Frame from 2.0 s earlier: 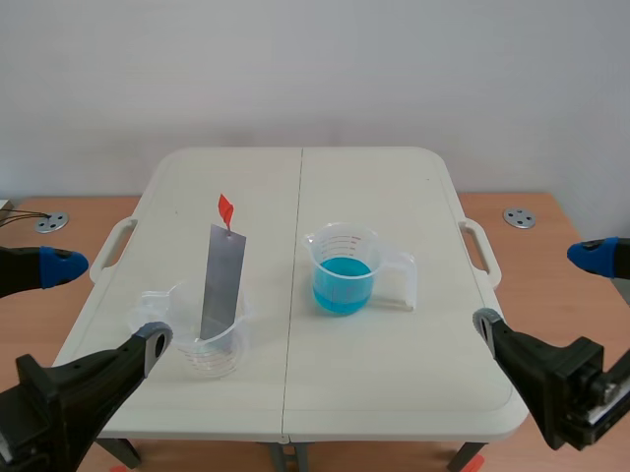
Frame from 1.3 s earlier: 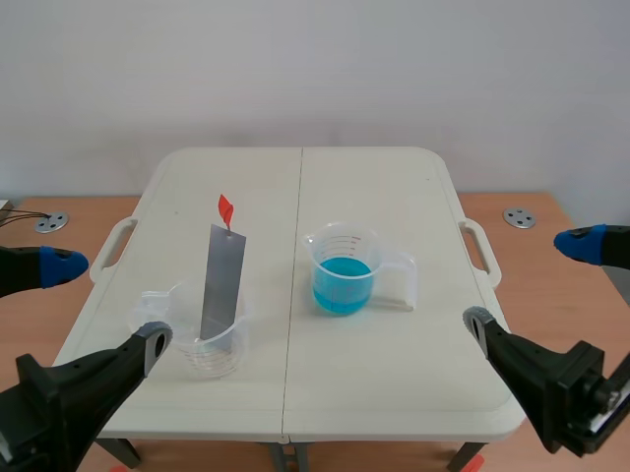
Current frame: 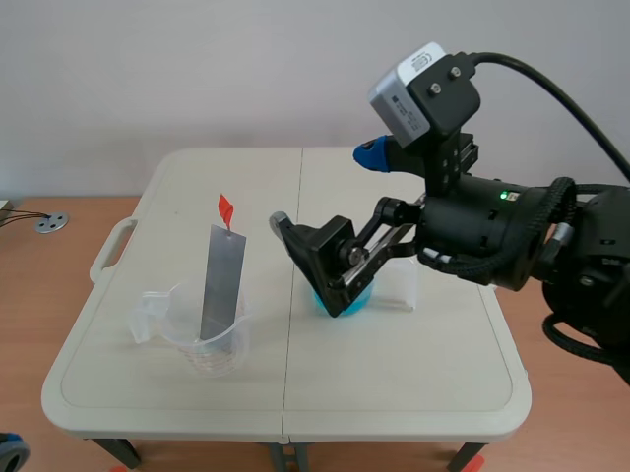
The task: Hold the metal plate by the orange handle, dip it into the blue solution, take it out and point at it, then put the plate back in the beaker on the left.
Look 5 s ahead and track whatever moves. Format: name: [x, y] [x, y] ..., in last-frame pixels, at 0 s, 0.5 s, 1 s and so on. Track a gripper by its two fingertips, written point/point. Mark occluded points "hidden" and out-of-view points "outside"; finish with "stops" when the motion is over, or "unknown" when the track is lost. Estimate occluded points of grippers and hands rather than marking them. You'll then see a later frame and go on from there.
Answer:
metal plate with orange handle: [222, 284] [222, 284] [222, 284] [222, 284] [217, 284] [208, 286] [196, 291] [190, 278] [192, 213] [230, 170] [292, 143]
robot's right gripper: [290, 211]/[368, 157] [224, 224]/[298, 180] [187, 227]/[260, 187] [202, 216]/[249, 191] [211, 213]/[227, 204] [192, 219]/[193, 218] [171, 233]/[173, 231] [164, 197]/[166, 195] [153, 126]/[155, 124] [216, 46]/[217, 45] [323, 10]/[324, 9]

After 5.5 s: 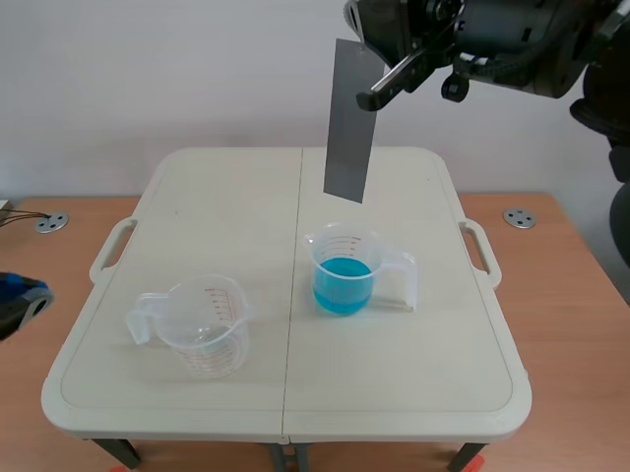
metal plate with orange handle: [353, 115] [359, 121] [365, 127] [368, 129] [369, 130] [369, 131] [367, 130] [363, 127] [364, 131] [365, 153] [366, 175]
robot's left gripper: [45, 315]/[45, 315] [131, 243]/[131, 243] [210, 229]/[210, 229] [285, 223]/[285, 223] [318, 224]/[318, 224] [311, 217]/[311, 217] [308, 223]/[308, 223] [234, 236]/[234, 236] [96, 297]/[96, 297] outside outside
robot's right gripper: [363, 2]/[365, 1] [373, 23]/[375, 22] [378, 21]/[380, 21] [378, 21]/[380, 21] [378, 21]/[380, 20] [378, 21]/[380, 20] [378, 21]/[380, 20] [376, 17]/[378, 16] [376, 17]/[378, 16] [375, 41]/[377, 40] [378, 85]/[380, 85]

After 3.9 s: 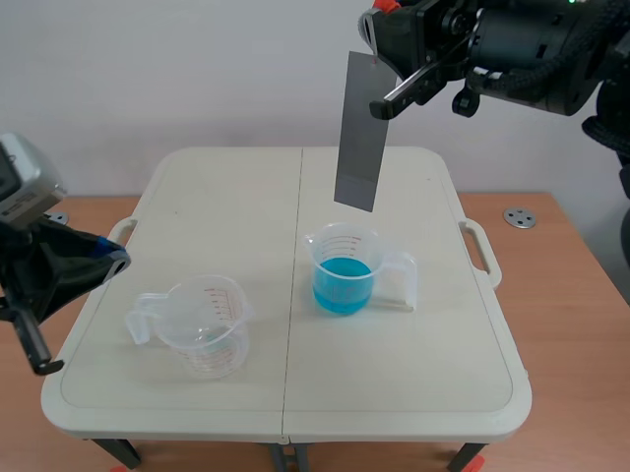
metal plate with orange handle: [364, 127] [365, 149] [366, 171] [364, 194] [357, 218] [350, 242] [351, 242] [351, 242] [351, 242] [350, 242] [349, 217]
robot's left gripper: [122, 275]/[122, 275] [5, 426]/[5, 426] outside outside stops
robot's right gripper: [376, 17]/[378, 16] [375, 37]/[377, 36] [377, 79]/[378, 79] [379, 118]/[380, 118] [359, 170]/[361, 169] [353, 183]/[354, 182] stops

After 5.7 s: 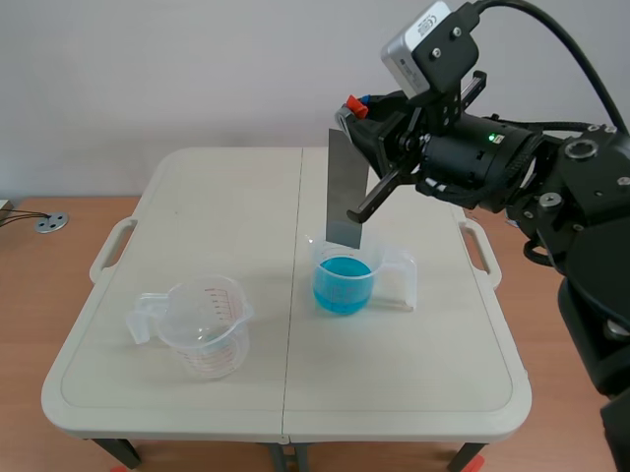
metal plate with orange handle: [348, 183] [346, 145] [349, 115] [349, 114] [349, 114] [348, 113] [349, 113] [349, 113] [334, 116] [309, 122] [259, 141]
robot's left gripper: outside [2, 367]/[2, 367] [104, 246]/[104, 246] [187, 225]/[187, 225] [250, 211]/[250, 211] [292, 212]/[292, 212] [301, 206]/[301, 206] [288, 209]/[288, 209] [182, 257]/[182, 257] [76, 357]/[76, 357] outside
robot's right gripper: [351, 108]/[352, 107] [351, 54]/[353, 53] [356, 11]/[357, 9] [358, 2]/[360, 1] [358, 2]/[360, 1] outside outside outside outside [321, 8]/[323, 6] [246, 27]/[248, 26]

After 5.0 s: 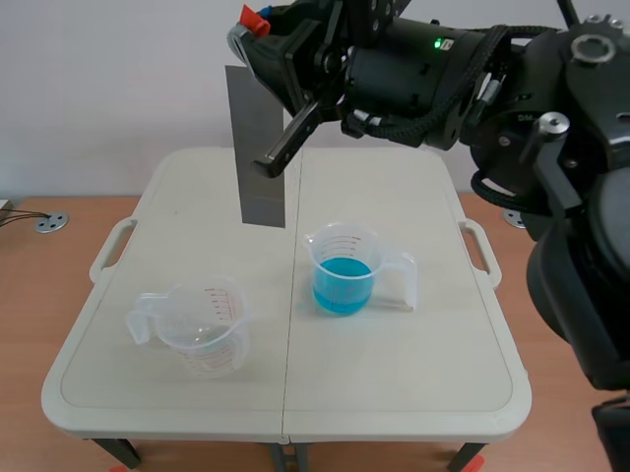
metal plate with orange handle: [259, 141] [188, 169] [142, 197] [143, 208] [161, 246] [177, 278] [186, 289] [195, 299] [205, 299] [216, 289] [219, 288]
robot's right gripper: [246, 27]/[248, 26] [154, 54]/[156, 52] [93, 76]/[95, 74] [101, 99]/[103, 97] [129, 154]/[131, 152] [151, 197]/[153, 195] [165, 224]/[167, 222] [176, 241]/[177, 240] [172, 256]/[191, 231] [153, 275]/[217, 200] [182, 239]/[253, 172]

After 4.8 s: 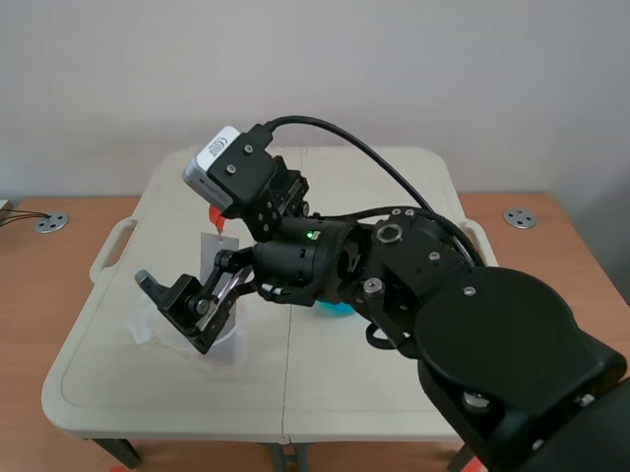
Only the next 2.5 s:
robot's left gripper: outside outside [8, 271]/[61, 318] [61, 172]/[114, 227] [102, 137]/[160, 194] [125, 155]/[182, 211]
robot's right gripper: [155, 260]/[223, 193] [201, 239]/[280, 162] [308, 278]/[384, 197] [412, 301]/[482, 220] [425, 289]/[496, 211] [425, 290]/[496, 211]

